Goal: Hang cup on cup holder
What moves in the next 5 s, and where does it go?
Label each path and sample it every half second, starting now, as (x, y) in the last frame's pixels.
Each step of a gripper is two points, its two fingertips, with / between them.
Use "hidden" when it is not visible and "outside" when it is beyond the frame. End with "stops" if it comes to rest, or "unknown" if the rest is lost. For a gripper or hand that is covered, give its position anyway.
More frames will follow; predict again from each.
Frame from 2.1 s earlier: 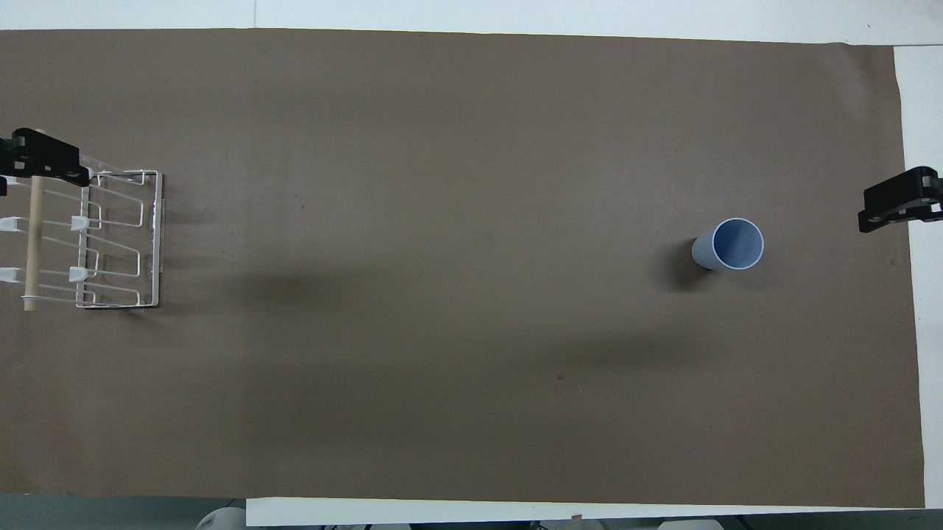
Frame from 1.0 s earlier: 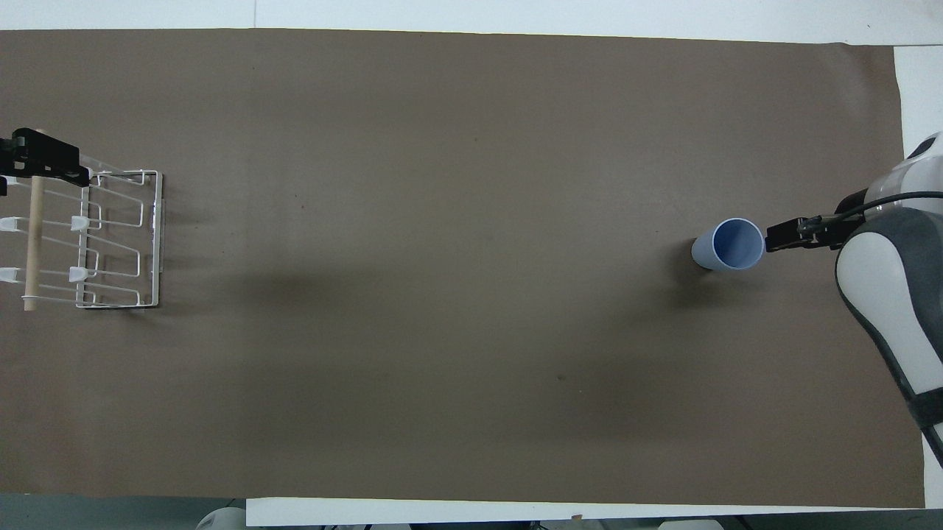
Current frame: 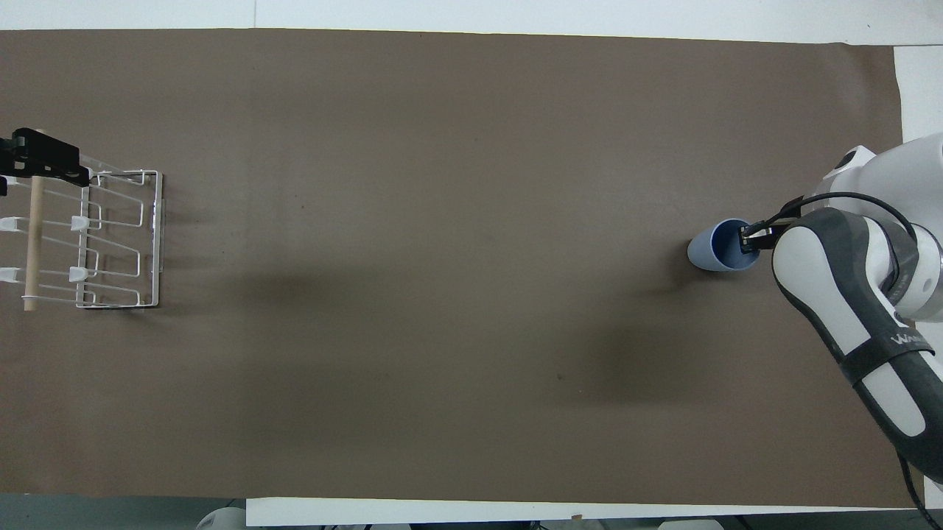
blue plastic cup: (723, 246) (716, 240) (570, 211) (381, 196) (350, 209) (348, 213) (351, 211) (356, 207) (334, 203) (242, 181) (156, 158)
robot's left gripper: (79, 176)/(2, 186) (79, 176)/(2, 186) (69, 171)/outside (162, 166)/(103, 215) (284, 161)/(260, 237) (345, 168)/(334, 243) (348, 170)/(338, 241) (355, 177)/(347, 233) (355, 175)/(348, 232) (226, 155)/(216, 212) (69, 100)/(51, 155)
robot's right gripper: (747, 245)/(739, 246) (743, 240)/(741, 241) (604, 228)/(602, 227) (401, 221)/(400, 219) (374, 231)/(372, 228) (366, 242)/(365, 239) (367, 240)/(366, 238) (372, 235)/(371, 232) (395, 228)/(382, 200) (577, 225)/(532, 193) (778, 208)/(709, 194)

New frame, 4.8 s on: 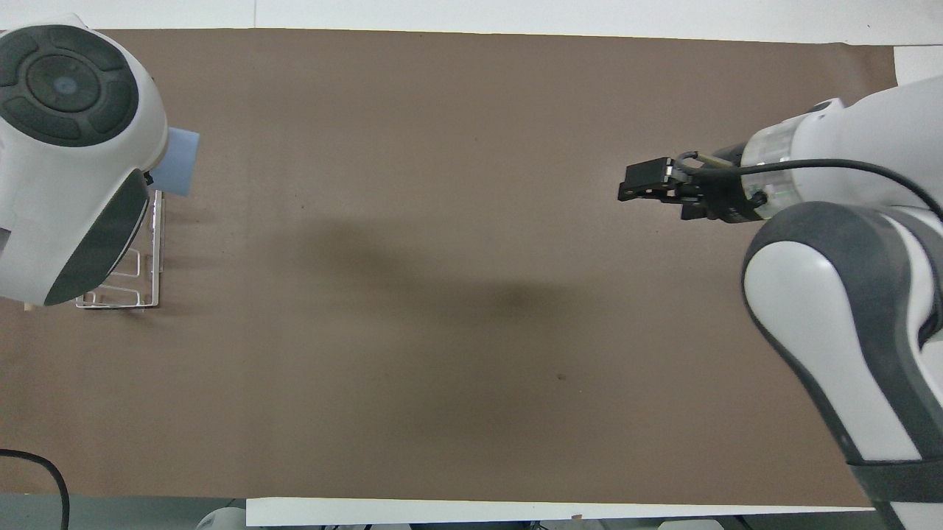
blue plastic cup: (156, 158) hidden hidden (32, 143) (47, 148) (83, 178) (109, 181) stops
robot's left gripper: (129, 120)/(116, 177) (16, 88)/outside (30, 114)/(6, 158) (46, 126)/(25, 171) (63, 130)/(46, 174) (72, 127)/(50, 178) (43, 119)/(15, 173) outside (44, 147)/outside (111, 177)/(31, 201) (87, 174)/(3, 175)
robot's right gripper: (683, 210)/(625, 192) (864, 223)/(779, 215) (916, 219)/(828, 214) (931, 224)/(842, 218) (932, 224)/(842, 218) (934, 225)/(844, 219) outside/(858, 229) stops

